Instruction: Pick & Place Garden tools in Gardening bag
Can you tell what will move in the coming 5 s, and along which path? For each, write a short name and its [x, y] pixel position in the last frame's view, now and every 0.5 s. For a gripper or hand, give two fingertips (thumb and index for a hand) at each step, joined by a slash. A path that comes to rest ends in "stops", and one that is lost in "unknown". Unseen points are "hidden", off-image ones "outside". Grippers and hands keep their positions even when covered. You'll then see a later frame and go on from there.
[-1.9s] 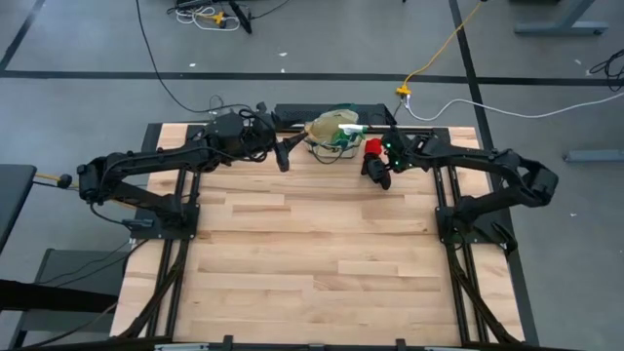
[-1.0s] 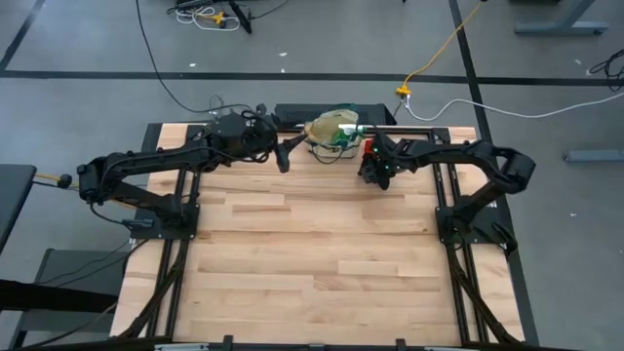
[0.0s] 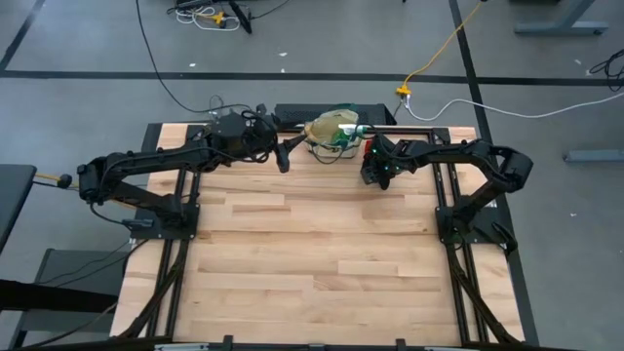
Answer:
red and black gardening glove: [373, 160] [374, 160] [374, 160] [377, 158] [385, 152] [386, 143] [376, 129] [377, 116] [378, 103] [373, 99] [358, 106]
robot's right gripper: [374, 175]/[381, 173] [376, 174]/[379, 173] [377, 176]/[378, 176] [382, 173]/[383, 173] [390, 166]/[391, 166] [391, 163]/[391, 163] [378, 142]/[378, 142] [375, 122]/[375, 122] [381, 107]/[381, 107] [376, 116]/[376, 116] [362, 123]/[362, 123]

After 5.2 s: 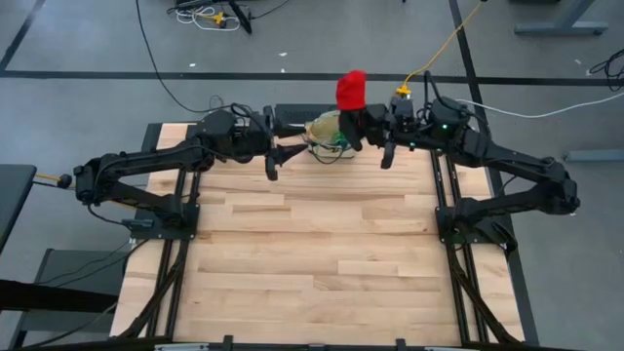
red and black gardening glove: [352, 109] [341, 110] [342, 117] [344, 125] [343, 128] [342, 129] [340, 129] [334, 132] [329, 134] [323, 137] [318, 140]
robot's left gripper: [306, 131]/[308, 146] [306, 131]/[308, 147] [307, 131]/[308, 149] [307, 133]/[308, 148] [309, 140]/[310, 154] [315, 146]/[315, 160] [323, 146]/[324, 156] [328, 147]/[329, 156] [328, 149]/[329, 158] [328, 150]/[329, 160] [331, 155]/[331, 164]
robot's right gripper: [353, 125]/[354, 125] [343, 129]/[344, 128] [344, 129]/[344, 129] [344, 132]/[344, 132] [343, 133]/[343, 133] [342, 130]/[342, 130] [341, 130]/[341, 130] [334, 138]/[334, 138] [327, 138]/[327, 139] [325, 139]/[325, 139] [321, 143]/[321, 143]

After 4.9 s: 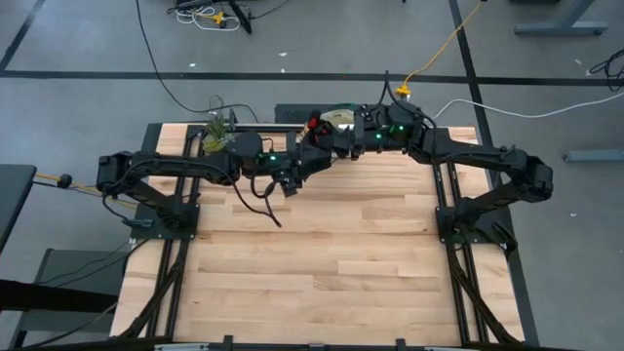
red and black gardening glove: [319, 139] [317, 142] [318, 145] [318, 147] [318, 149] [318, 150] [318, 152] [318, 154] stops
robot's right gripper: [321, 141]/[321, 142] [321, 146]/[321, 146] [321, 148]/[321, 148] [321, 149]/[321, 150] [322, 150]/[321, 150] [322, 151]/[322, 155] [323, 151]/[323, 155] [335, 149]/[336, 153] [354, 142]/[355, 145] [366, 129]/[367, 126] [368, 121]/[369, 116]

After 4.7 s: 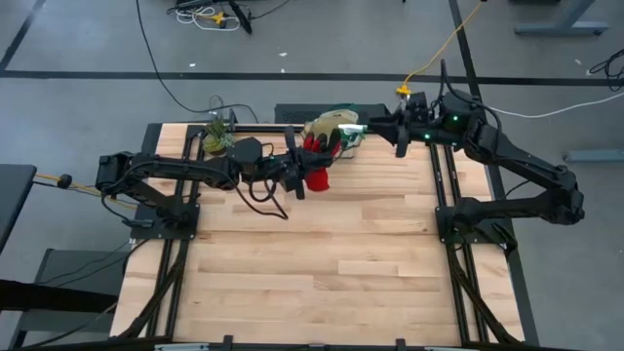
red and black gardening glove: [319, 160] [318, 156] [317, 152] [316, 145] [310, 130] [308, 121] [308, 116] [313, 112] [321, 108] stops
robot's left gripper: [331, 158]/[331, 159] [331, 156]/[331, 156] [333, 154]/[333, 154] [329, 133]/[329, 134] [321, 113]/[321, 114] [315, 101]/[315, 101] [317, 101]/[317, 101] [328, 99]/[328, 100] [334, 94]/[334, 95] stops
robot's right gripper: [368, 125]/[370, 121] [369, 119]/[369, 117] [376, 116]/[376, 116] [395, 118]/[395, 118] [406, 128]/[406, 128] [412, 130]/[412, 130] [411, 128]/[411, 128] [409, 127]/[409, 127] [403, 129]/[403, 129] stops

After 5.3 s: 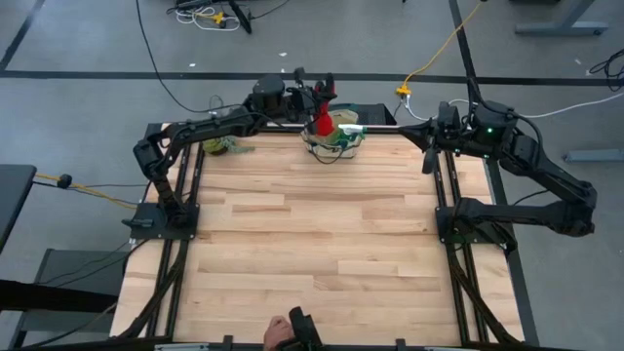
red and black gardening glove: [324, 105] [325, 104] [325, 102] [327, 107] [328, 113] [328, 115] stops
human hand: [294, 334]/[291, 323] [298, 334]/[293, 324] [301, 333]/[296, 326] [308, 326]/[302, 322] [311, 320]/[305, 317] [312, 318]/[306, 315] [316, 319]/[309, 316] [317, 320]/[311, 317] [316, 317]/[310, 315] [313, 315]/[308, 312] [311, 312]/[306, 310]
robot's left gripper: [335, 96]/[335, 96] [333, 83]/[333, 84] [333, 82]/[333, 83] [341, 96]/[341, 97] [341, 100]/[341, 100] [340, 105]/[340, 105] [344, 107]/[344, 107] [345, 109]/[345, 109] [344, 107]/[344, 108] [343, 105]/[343, 106] [342, 101]/[343, 108]

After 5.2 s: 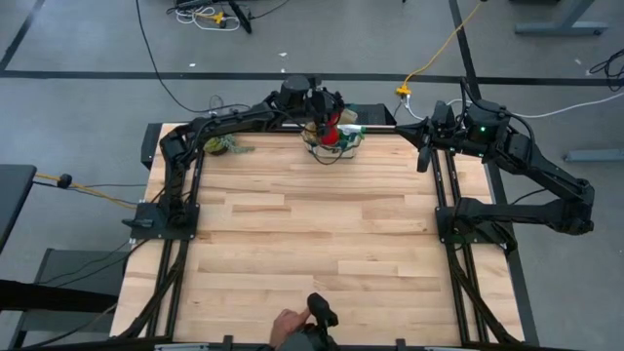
human hand: [310, 311]/[305, 309] [305, 315]/[300, 311] [300, 320]/[295, 313] [293, 324]/[291, 315] [290, 326]/[288, 317] [294, 327]/[292, 318] [298, 327]/[296, 320] [301, 328]/[298, 321] [303, 330]/[300, 323] [307, 332]/[303, 326] [312, 332]/[306, 330]
robot's left gripper: [341, 98]/[343, 109] [337, 87]/[341, 97] [328, 88]/[335, 96] [325, 96]/[335, 107] [320, 94]/[333, 104] [323, 99]/[336, 109] [325, 104]/[338, 114] [328, 107]/[335, 113] [331, 109]/[332, 111] [333, 105]/[334, 105] [341, 110]/[341, 111]

